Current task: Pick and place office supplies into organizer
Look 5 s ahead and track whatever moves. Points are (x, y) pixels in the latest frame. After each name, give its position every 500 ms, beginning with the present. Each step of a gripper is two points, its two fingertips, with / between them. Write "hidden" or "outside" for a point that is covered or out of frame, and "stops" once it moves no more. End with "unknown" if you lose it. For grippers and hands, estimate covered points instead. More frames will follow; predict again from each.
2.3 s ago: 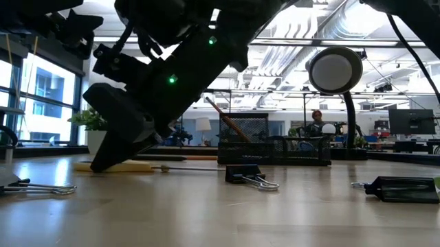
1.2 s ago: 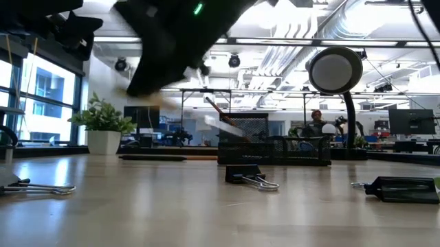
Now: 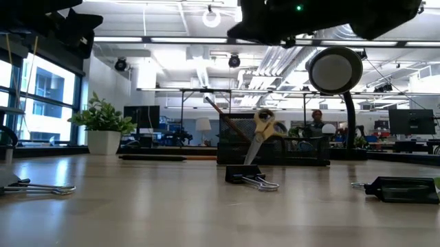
yellow-handled scissors: (264, 133) (264, 133) (264, 134) (264, 134) (263, 134) (257, 134) (236, 134) (212, 134) (171, 162) stops
robot's left gripper: (100, 19)/(82, 2) (101, 17)/outside (101, 17)/outside (100, 17)/outside (100, 17)/outside (100, 17)/outside (100, 17)/outside (100, 17)/outside (101, 18)/(83, 1) (105, 26)/(89, 10) (105, 27)/(89, 11)
robot's right gripper: (229, 33)/(229, 34) (257, 81)/(266, 87) (267, 135)/(285, 144) (249, 135)/(269, 146) (250, 136)/(265, 144) (253, 143)/(261, 148) (247, 127)/(253, 131) (246, 70)/(246, 70) (220, 87)/(225, 90) (154, 115)/(166, 116) (154, 135)/(163, 134)

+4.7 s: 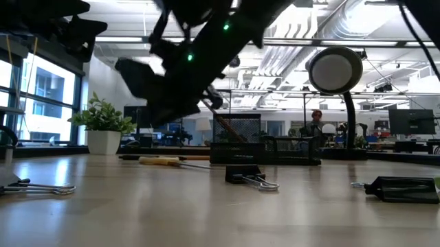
yellow-handled scissors: (171, 162) (170, 162) (168, 162) (166, 162) (159, 162) (152, 162) (146, 162) (145, 162) (143, 163) (159, 116) (197, 49)
robot's left gripper: (105, 25)/(89, 10) (105, 24)/(89, 8) (102, 23)/(85, 7) (102, 23)/(85, 7) (102, 24)/(85, 8) (102, 24)/(84, 7) (101, 23)/(84, 7) (101, 24)/(84, 8) (101, 24)/(84, 8) (85, 5)/outside outside
robot's right gripper: (146, 124)/(155, 124) (130, 132)/(143, 134) (138, 150)/(147, 150) (130, 167)/(138, 167) (117, 171)/(125, 169) (107, 142)/(113, 140) (115, 164)/(120, 162) (109, 170)/(114, 168) (108, 169)/(109, 168) (109, 85)/(110, 85) (170, 34)/(171, 34)

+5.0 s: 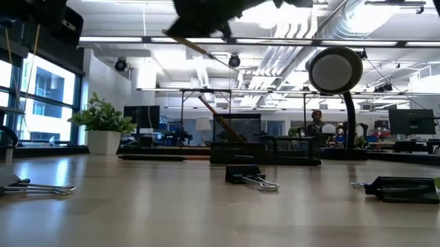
yellow-handled scissors: (197, 49) (230, 68) (224, 74) (221, 92) (220, 111) (220, 115) stops
robot's left gripper: outside (82, 2)/outside (90, 13)/outside (91, 15)/outside (91, 15)/outside (102, 31)/(86, 17) (111, 33)/(95, 20) (111, 46)/(92, 30) (122, 49)/(102, 32) (100, 36)/(68, 16) (94, 21)/(56, 4)
robot's right gripper: (170, 34)/(171, 34) (216, 43)/(217, 43) (206, 58)/(206, 58) (202, 67)/(205, 69) (199, 53)/(205, 55) (207, 38)/(212, 42) (210, 67)/(215, 73) (232, 88)/(235, 95) (250, 94)/(253, 99) (224, 83)/(230, 87) (234, 89)/(256, 105)

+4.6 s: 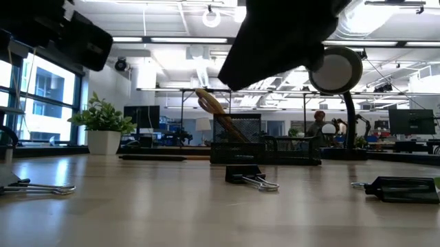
black binder clip: (249, 176) (249, 176) (249, 176) (252, 172) (249, 169) (242, 169) (244, 169) (244, 169) (244, 164) (237, 112) (232, 117)
robot's left gripper: (91, 29)/(54, 8) (95, 16)/(57, 0) (97, 25)/(61, 9) (106, 40)/(76, 25) (111, 49)/(85, 35) (109, 56)/(83, 41) (108, 57)/(83, 42) stops
robot's right gripper: (223, 80)/(231, 86) (236, 102)/(260, 117) (243, 163)/(270, 169) (233, 179)/(256, 178) (246, 174)/(259, 166) (244, 170)/(250, 165) (228, 163)/(246, 151) (213, 179)/(228, 172) (218, 177)/(226, 173) (216, 104)/(224, 104) (219, 117)/(225, 114)

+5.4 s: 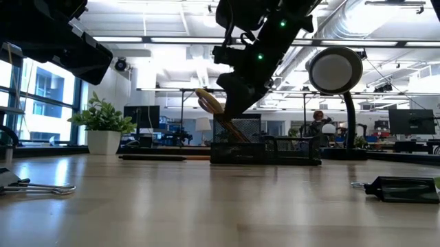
black binder clip: (235, 125) (236, 147) (236, 151) stops
robot's left gripper: (107, 60)/(82, 45) (106, 63)/(81, 48) (95, 59)/(67, 38) (76, 26)/outside (64, 26)/outside outside (9, 57)/outside (42, 95)/outside (57, 142)/outside (51, 171)/outside (49, 184)/outside
robot's right gripper: (225, 120)/(232, 116) (201, 105)/(209, 107) (182, 98)/(189, 101) (187, 103)/(186, 103) (210, 110)/(208, 112) (208, 121)/(209, 122) (204, 112)/(206, 115) (207, 114)/(210, 117) (210, 118)/(212, 120) stops

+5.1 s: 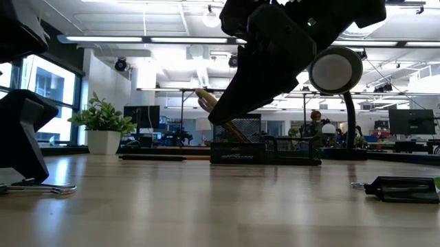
black binder clip: (26, 183) (36, 182) (64, 150) (124, 116) (231, 82) (230, 98) (230, 105) (230, 105) (230, 105) (235, 148) (235, 148)
robot's left gripper: (47, 188)/outside (40, 192)/(10, 201) (49, 183)/(19, 191) (160, 106)/(154, 104) (229, 82)/(231, 83) (228, 97)/(230, 99) (226, 101)/(228, 104) (226, 101)/(228, 104) (226, 101)/(228, 104) (225, 102)/(228, 106) (219, 81)/(222, 83)
robot's right gripper: (211, 120)/(214, 121) (212, 121)/(215, 122) (225, 70)/(230, 73) (255, 19)/(260, 25) (260, 26)/(265, 30) (256, 23)/(262, 28) outside/(240, 5) (237, 9)/(244, 16) (236, 10)/(242, 18) (236, 10)/(242, 18) (242, 20)/(247, 29)

